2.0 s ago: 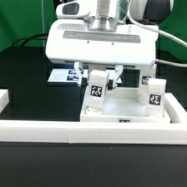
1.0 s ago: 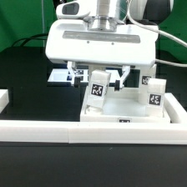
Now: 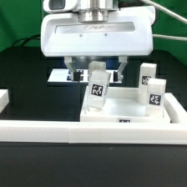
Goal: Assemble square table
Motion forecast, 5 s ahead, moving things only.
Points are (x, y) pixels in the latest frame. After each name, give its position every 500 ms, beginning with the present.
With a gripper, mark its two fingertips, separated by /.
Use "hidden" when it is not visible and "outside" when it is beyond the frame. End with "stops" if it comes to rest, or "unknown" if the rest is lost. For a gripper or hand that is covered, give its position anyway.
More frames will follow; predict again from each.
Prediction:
white table leg: (98, 91) (98, 91) (97, 91) (96, 91) (92, 92) (97, 93) (107, 95) (102, 95) (101, 94) stops
gripper: (79, 81)/(113, 81) (83, 81)/(117, 83) (79, 85)/(113, 87) (88, 85)/(103, 86) (85, 87)/(98, 89) (93, 87)/(99, 91) (110, 90)/(107, 94) (113, 91)/(105, 95) (111, 83)/(108, 93) (105, 83)/(116, 93) (92, 88)/(119, 94)

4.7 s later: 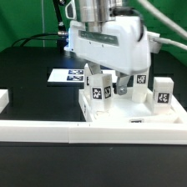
white table leg: (101, 94) (101, 94) (105, 95) (104, 95) (105, 96) stops
gripper: (99, 84)/(118, 93) (92, 88)/(118, 94) (102, 89)/(110, 93) (104, 90)/(108, 94) (110, 92)/(102, 96) (115, 93)/(106, 97) (115, 87)/(116, 99) (101, 85)/(119, 95) (102, 87)/(121, 95) (109, 89)/(114, 94) (112, 93)/(107, 98)

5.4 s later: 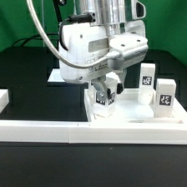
white square tabletop with legs: (131, 106) (131, 106) (131, 106) (132, 107) (133, 107) (134, 108) stops
gripper: (115, 94)/(106, 98) (113, 89)/(115, 101) (99, 89)/(122, 99) (93, 93)/(125, 99) (99, 95)/(112, 98) (102, 95)/(107, 100) (108, 96)/(105, 101) (102, 93)/(116, 103) (96, 92)/(126, 99) (93, 94)/(129, 97) (99, 94)/(115, 97)

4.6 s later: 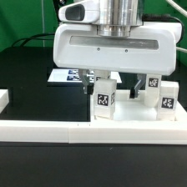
gripper: (93, 94)/(129, 97) (99, 94)/(115, 97) (100, 94)/(111, 98) (105, 93)/(106, 98) (105, 92)/(103, 99) (100, 91)/(118, 98) (95, 94)/(131, 98) (100, 94)/(122, 98) (103, 94)/(114, 98) (108, 94)/(109, 99) (112, 94)/(104, 99)

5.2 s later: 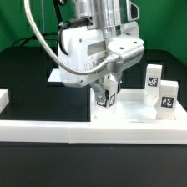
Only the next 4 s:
white table leg: (106, 100) (106, 100) (105, 100) (105, 100) (106, 101) (105, 101) (105, 100) (104, 100) (102, 100)
gripper: (112, 94)/(104, 99) (109, 92)/(114, 102) (99, 92)/(125, 101) (98, 94)/(124, 100) (104, 95)/(114, 99) (107, 96)/(111, 101) (110, 96)/(104, 101) (110, 95)/(101, 101) (109, 94)/(98, 101)

